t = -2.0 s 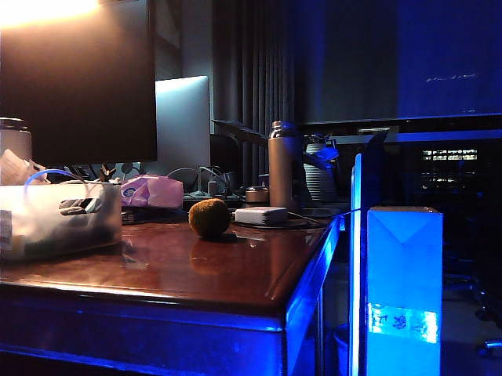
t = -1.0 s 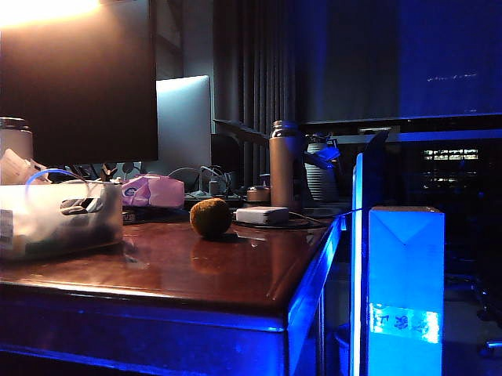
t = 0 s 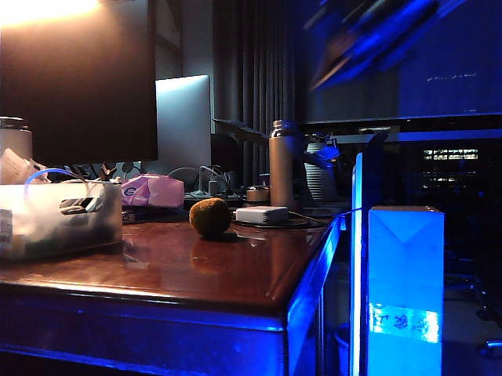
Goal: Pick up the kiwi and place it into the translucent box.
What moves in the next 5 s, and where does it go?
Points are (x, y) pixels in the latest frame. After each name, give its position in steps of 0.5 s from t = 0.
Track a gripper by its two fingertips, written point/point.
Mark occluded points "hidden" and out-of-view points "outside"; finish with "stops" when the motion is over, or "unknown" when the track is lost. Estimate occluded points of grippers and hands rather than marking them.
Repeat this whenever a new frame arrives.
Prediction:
brown fuzzy kiwi: (210, 218) (210, 218) (210, 218) (210, 218) (210, 218) (209, 211) (185, 131) (107, 101) (70, 144) (56, 162) (62, 163)
robot's right gripper: (321, 81)/(323, 82) (232, 150)/(233, 152) (188, 182)/(232, 201) (182, 200)/(227, 216) (180, 218)/(226, 231) (183, 220)/(217, 229) (154, 128)/(185, 143) (70, 97)/(109, 113) (30, 137)/(74, 150) (9, 139)/(68, 153) (9, 118)/(67, 133)

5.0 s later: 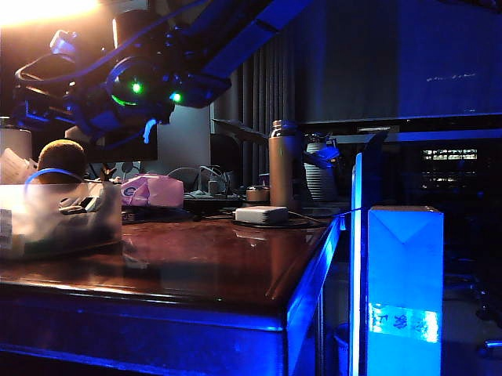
brown fuzzy kiwi: (62, 163) (62, 163) (62, 163) (49, 173) (34, 187) stops
robot's right gripper: (10, 116)/(67, 132) (87, 94)/(90, 96) (68, 146)/(70, 147) (55, 162)/(58, 163) (79, 137)/(82, 137) outside outside outside outside outside (470, 92)/(473, 91)

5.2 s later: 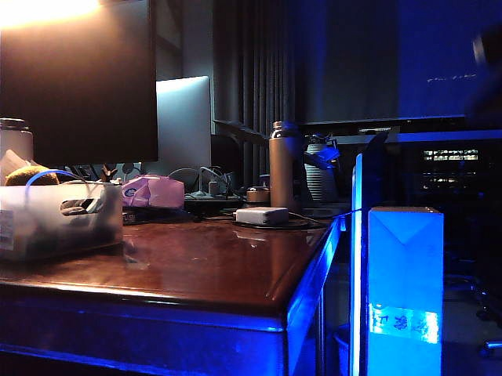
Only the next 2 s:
robot's right gripper: (471, 118)/(475, 118) (471, 202)/(474, 201) (457, 161)/(460, 161) outside outside

